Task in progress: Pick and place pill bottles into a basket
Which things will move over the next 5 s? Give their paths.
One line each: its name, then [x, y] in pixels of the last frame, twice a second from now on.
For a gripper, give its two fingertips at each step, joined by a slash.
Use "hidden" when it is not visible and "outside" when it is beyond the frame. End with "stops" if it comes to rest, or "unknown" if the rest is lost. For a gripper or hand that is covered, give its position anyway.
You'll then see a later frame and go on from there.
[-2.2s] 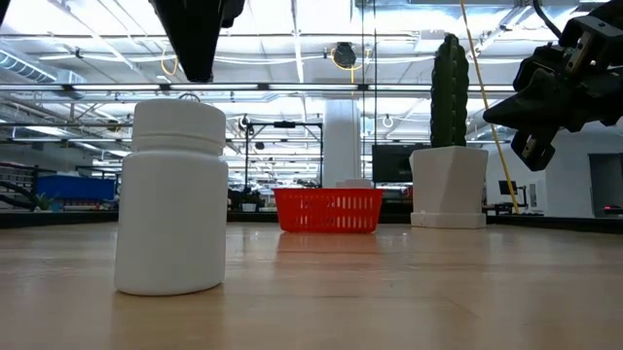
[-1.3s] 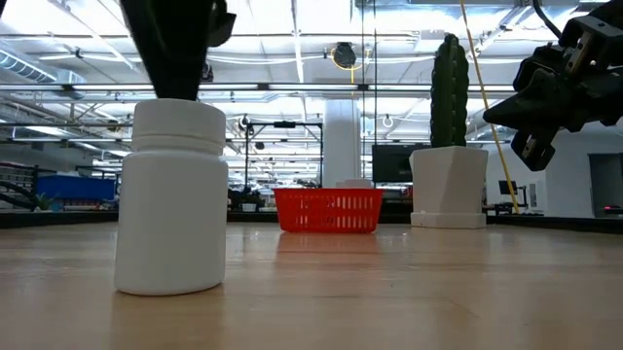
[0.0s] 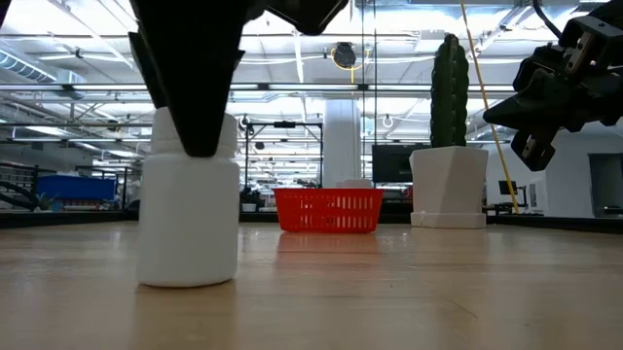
white pill bottle: [190, 196] [258, 193] [299, 131] [294, 147] [303, 169] [304, 195] [304, 203] stops
robot's left gripper: [190, 177]/[199, 170] [249, 175]/[266, 168] [288, 126]/[302, 116] [287, 139]/[299, 134] [299, 164]/[309, 161] [304, 181]/[314, 179] [297, 173]/[308, 172] [281, 100]/[295, 92] outside outside outside

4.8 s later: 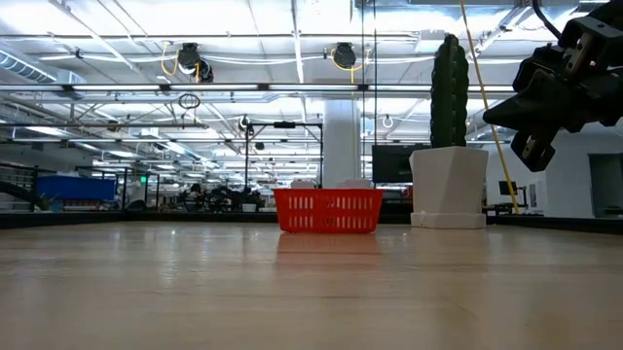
white pill bottle: hidden hidden hidden hidden hidden hidden hidden [8, 196] [166, 187] [276, 151] [296, 142]
robot's left gripper: outside outside outside outside outside outside outside outside [163, 191]/[195, 184] [279, 136]/[300, 125] [283, 133]/[301, 124]

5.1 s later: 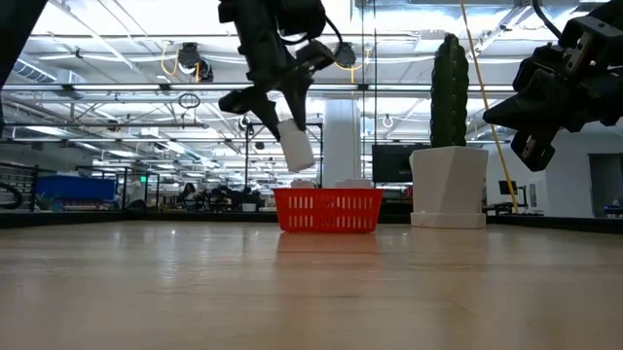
white pill bottle: [296, 145] [294, 188] [300, 202] stops
robot's left gripper: [284, 140]/[302, 131] [283, 178]/[300, 174] [281, 184]/[306, 178] [288, 160]/[313, 148] [270, 68]/[271, 67] outside outside outside [132, 17]/[132, 16] [131, 27]/[131, 25] [130, 35]/[130, 30]
robot's right gripper: [489, 126]/[489, 127] [489, 126]/[489, 127] [489, 126]/[489, 127] [489, 126]/[489, 127] [482, 123]/[482, 124] [470, 44]/[470, 45] outside [269, 7]/[278, 16] [271, 108]/[295, 113] [267, 125]/[291, 131] [270, 162]/[294, 166]

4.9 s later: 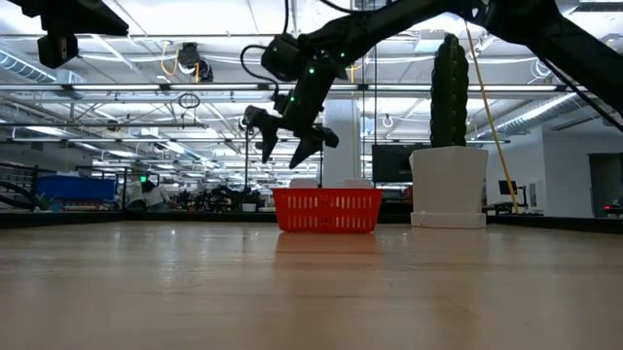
white pill bottle: hidden hidden hidden hidden hidden hidden hidden hidden hidden [291, 169] [288, 105]
robot's right gripper: [269, 156]/[293, 160] [279, 177]/[305, 181] [283, 178]/[311, 183] [297, 194]/[325, 196] [298, 195]/[326, 198] [303, 199]/[328, 203] [303, 204]/[328, 207] [301, 211]/[319, 212] [302, 212]/[314, 211] [292, 176]/[302, 176] [298, 112]/[303, 114]

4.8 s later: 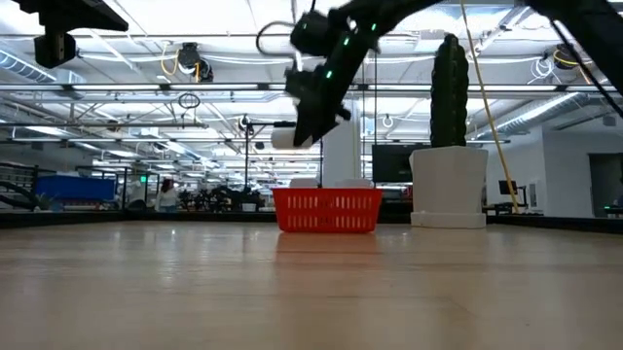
white pill bottle: [292, 138] [281, 54] [276, 32] [267, 15] hidden hidden hidden hidden hidden hidden hidden
robot's left gripper: [130, 30]/[130, 29] [168, 48]/[176, 14] [240, 46]/outside [262, 37]/outside [263, 22]/outside outside outside outside outside outside outside
robot's right gripper: [298, 143]/[306, 143] [305, 70]/[304, 76] [304, 44]/[301, 54] [293, 27]/[293, 38] [294, 25]/[293, 38] outside outside outside outside outside outside

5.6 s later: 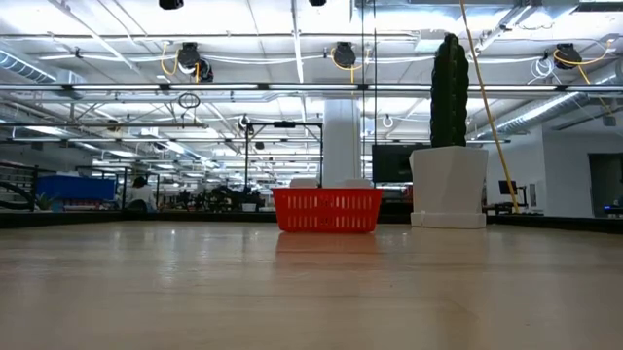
white pill bottle: hidden hidden hidden hidden [329, 80] [342, 140] [337, 160] [329, 164] [332, 196] [330, 202] [328, 204]
robot's left gripper: outside outside outside outside outside [206, 27]/outside [207, 28]/outside [205, 32]/outside stops
robot's right gripper: outside outside outside outside [330, 65]/[337, 77] [342, 128]/[344, 131] [340, 144]/[341, 145] [334, 147]/[335, 148] [341, 183]/[341, 181] [333, 178]/[332, 175] [332, 127]/[328, 132]

